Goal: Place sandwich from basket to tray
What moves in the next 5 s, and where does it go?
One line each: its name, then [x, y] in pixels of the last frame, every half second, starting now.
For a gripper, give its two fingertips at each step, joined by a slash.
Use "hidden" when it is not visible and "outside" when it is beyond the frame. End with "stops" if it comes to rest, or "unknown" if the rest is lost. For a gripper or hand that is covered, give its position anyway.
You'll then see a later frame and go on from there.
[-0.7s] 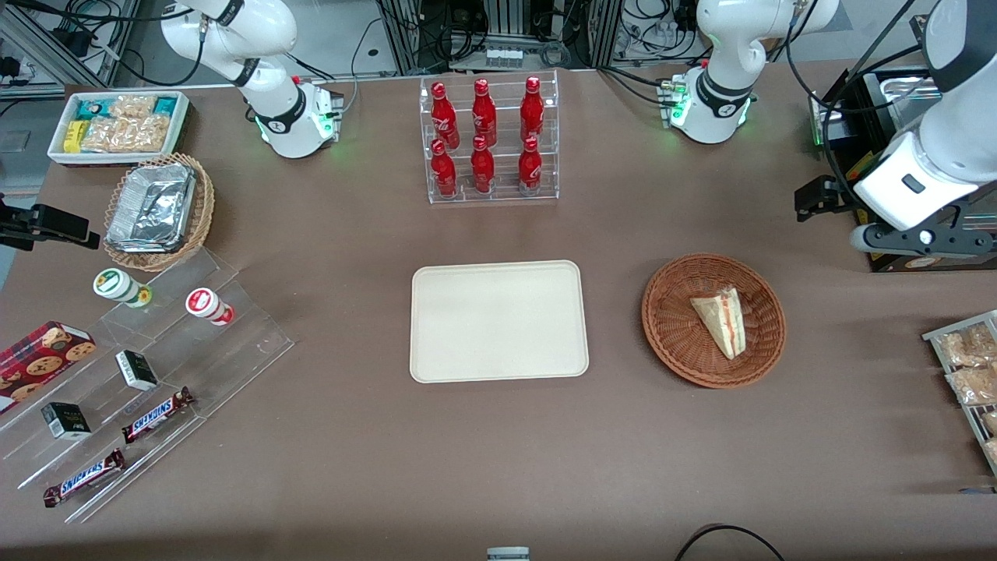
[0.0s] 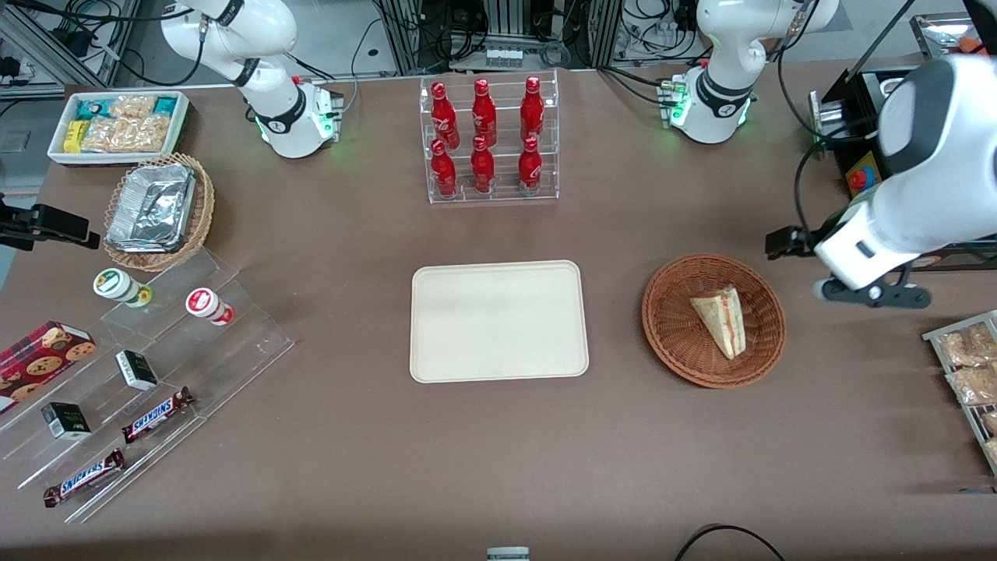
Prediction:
triangular sandwich: [721, 321] [721, 321] [721, 321] [721, 321] [721, 321] [722, 322] [710, 325] [657, 329] [604, 332] [550, 333] [510, 323]
gripper: [773, 254]/[831, 259] [737, 284]/[787, 288] [726, 297]/[770, 289] [717, 310]/[752, 289] [708, 310]/[744, 291] [706, 316]/[738, 298] [717, 315]/[728, 307] [711, 318]/[719, 314] [613, 312]/[621, 308] [539, 306]/[547, 303] [495, 290]/[503, 287]

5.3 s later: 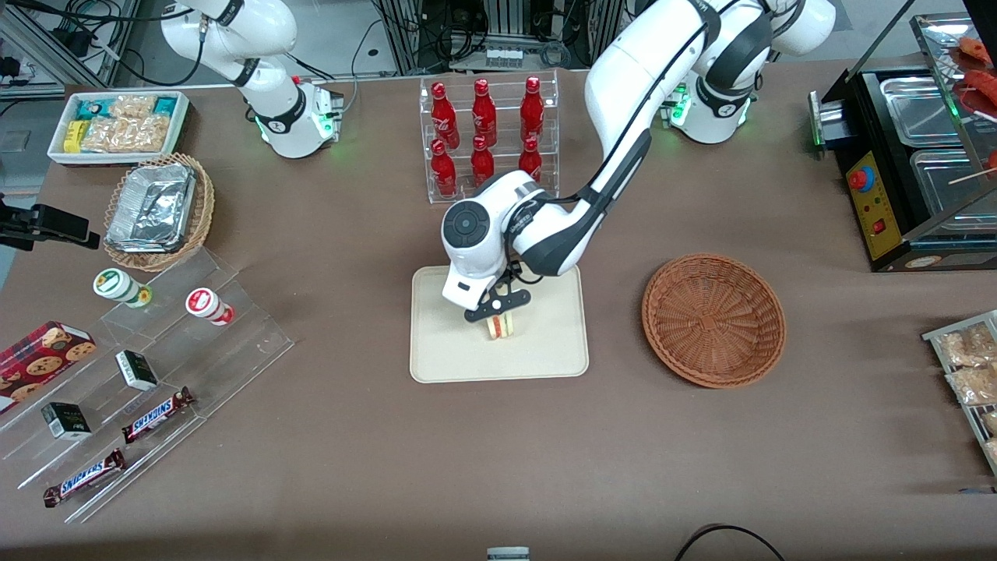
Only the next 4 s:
gripper: [490, 293]/[498, 290] [498, 307]/[505, 304] [498, 309]/[505, 305] [495, 310]/[501, 307] [489, 311]/[504, 305] [472, 312]/[511, 296] [484, 294]/[529, 277] [564, 305]/[617, 294] [694, 299]/[753, 299]

